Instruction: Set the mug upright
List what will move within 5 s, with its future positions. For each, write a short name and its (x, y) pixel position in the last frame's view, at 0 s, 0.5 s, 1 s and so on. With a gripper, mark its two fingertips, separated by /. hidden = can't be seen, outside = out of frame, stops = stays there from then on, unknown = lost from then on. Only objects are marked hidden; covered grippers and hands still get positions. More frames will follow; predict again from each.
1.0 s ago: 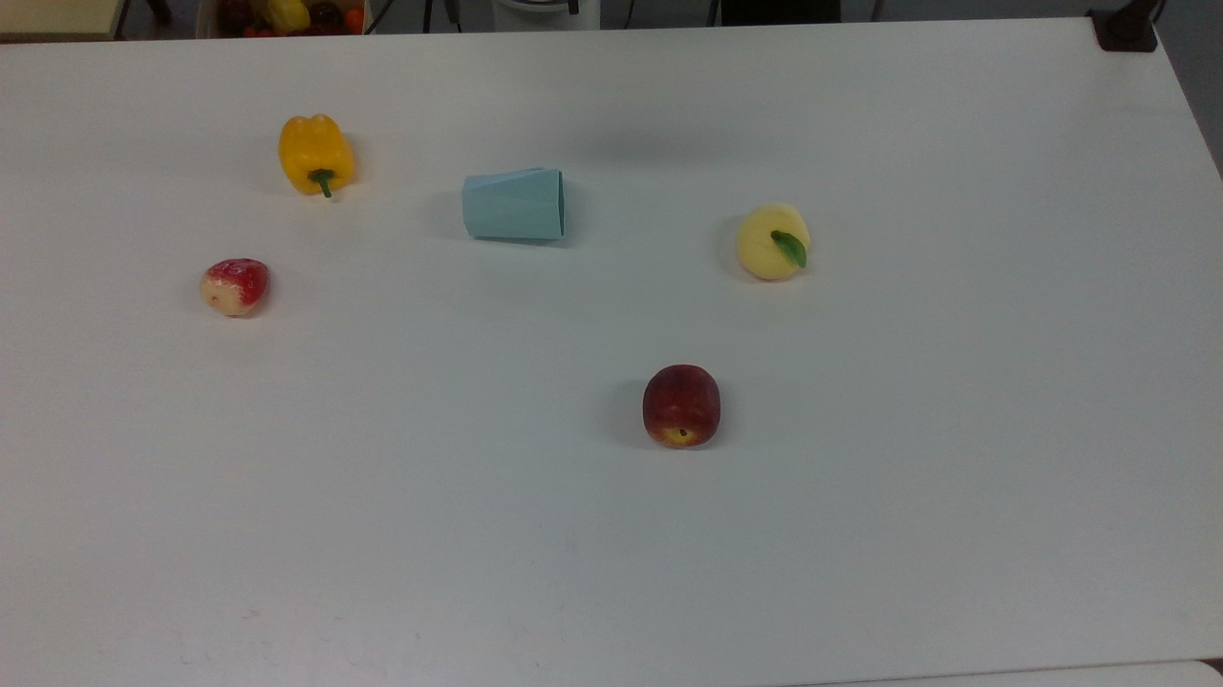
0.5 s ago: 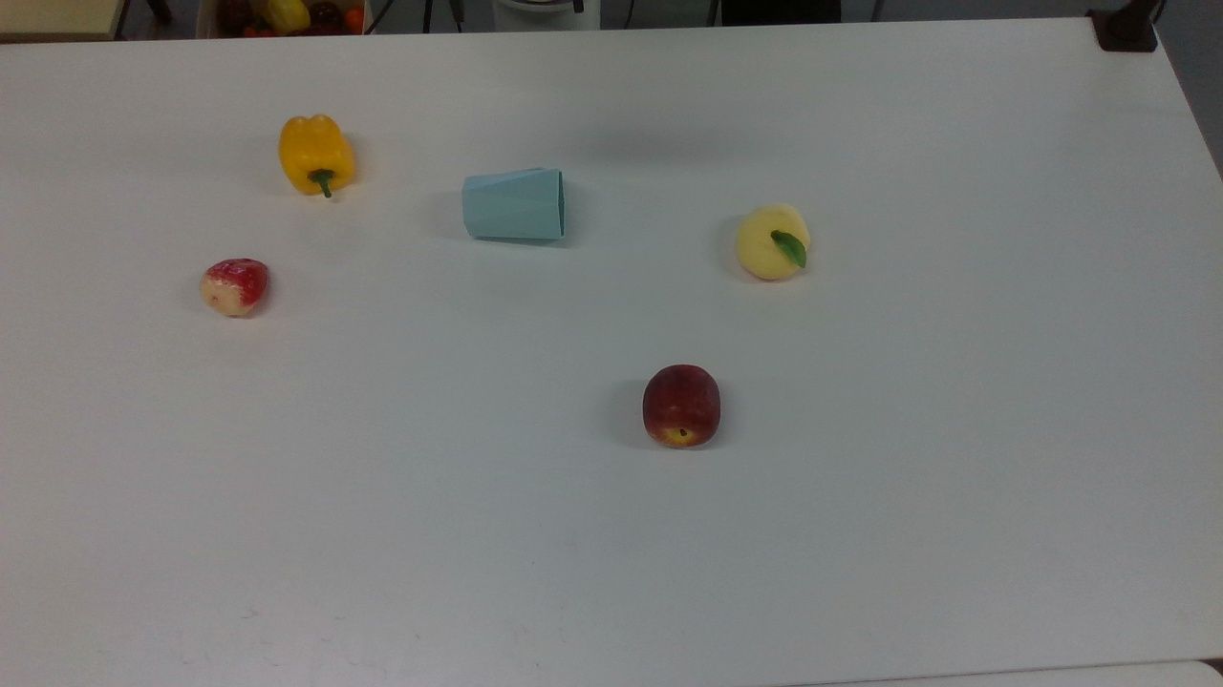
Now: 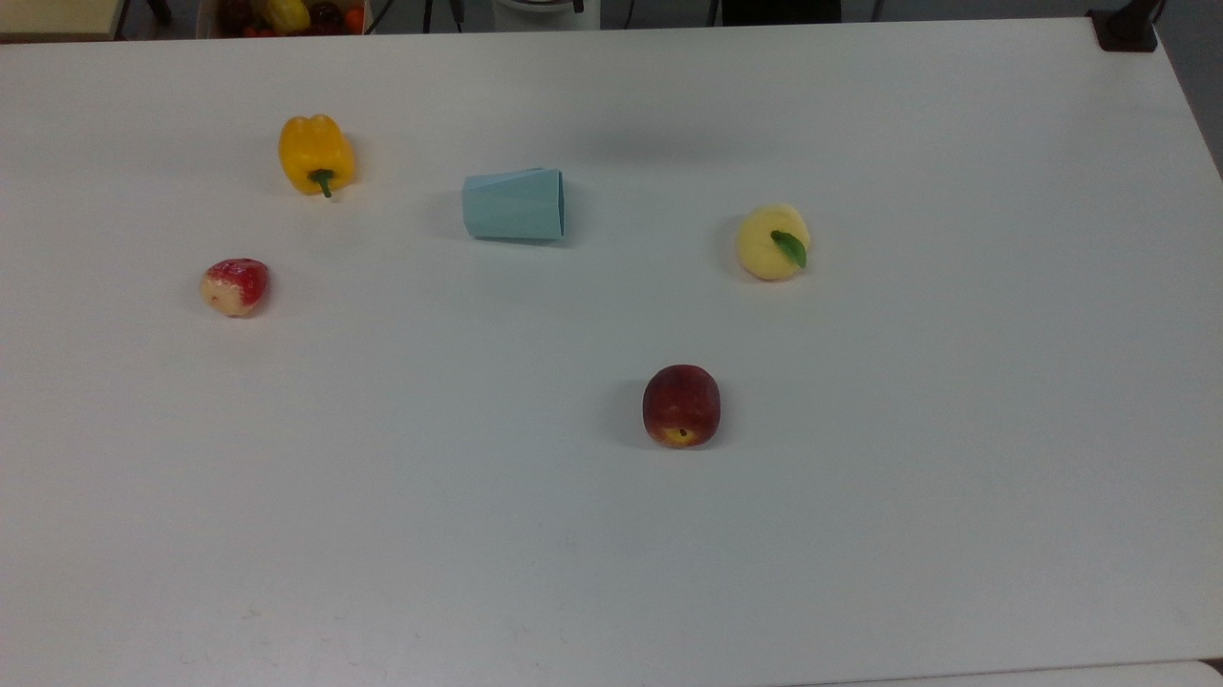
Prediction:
light blue hexagonal mug: (514, 204) (514, 204) (514, 204) (514, 204) (514, 204) (514, 204) (514, 204) (513, 204) (501, 199) (499, 192) (528, 180)
gripper: (464, 13)/(572, 4) (464, 13)/(572, 4) (464, 14)/(572, 5) (469, 25)/(574, 24) (498, 43)/(594, 62) (527, 113)/(610, 134) (527, 177)/(600, 197) (489, 192)/(555, 213) (462, 194)/(497, 208) (463, 188)/(477, 194) (488, 185)/(495, 187)

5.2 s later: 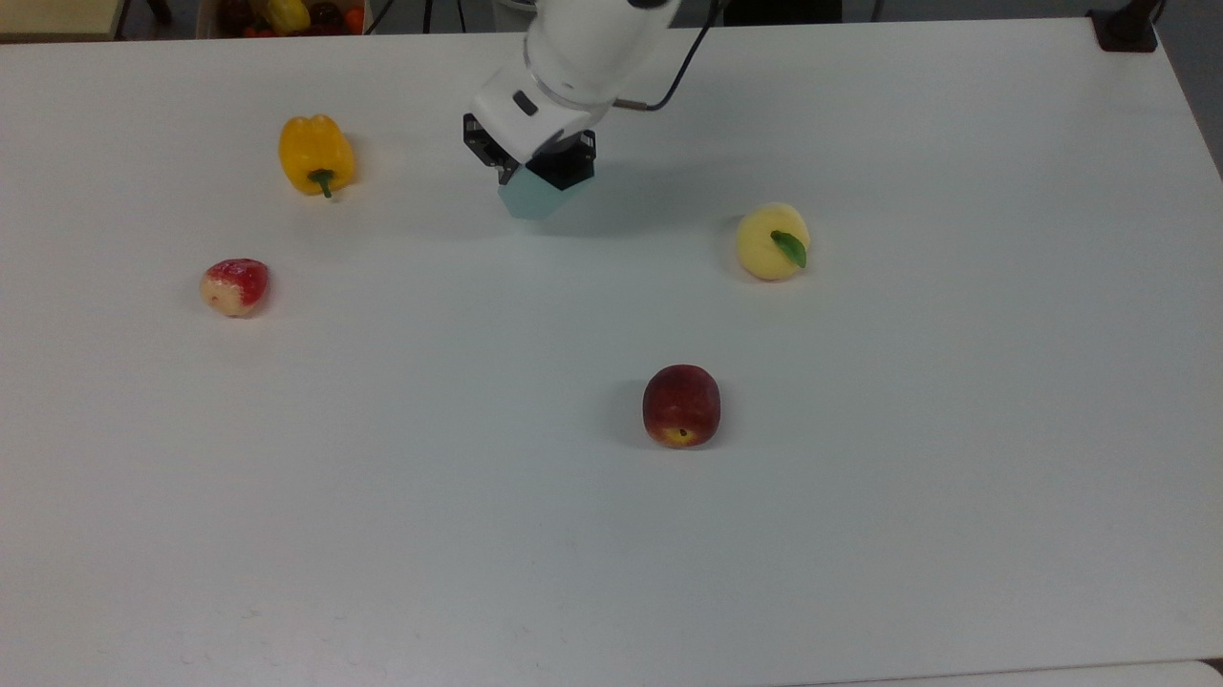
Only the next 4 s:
light blue hexagonal mug: (543, 174) (524, 141) (499, 190) (476, 259) (465, 307) stops
gripper: (503, 180)/(511, 181) (500, 157)/(508, 156) (449, 205)/(458, 203) (442, 289)/(450, 286) (434, 341)/(442, 338) (428, 352)/(463, 338) (393, 341)/(482, 308) (370, 178)/(477, 157) outside

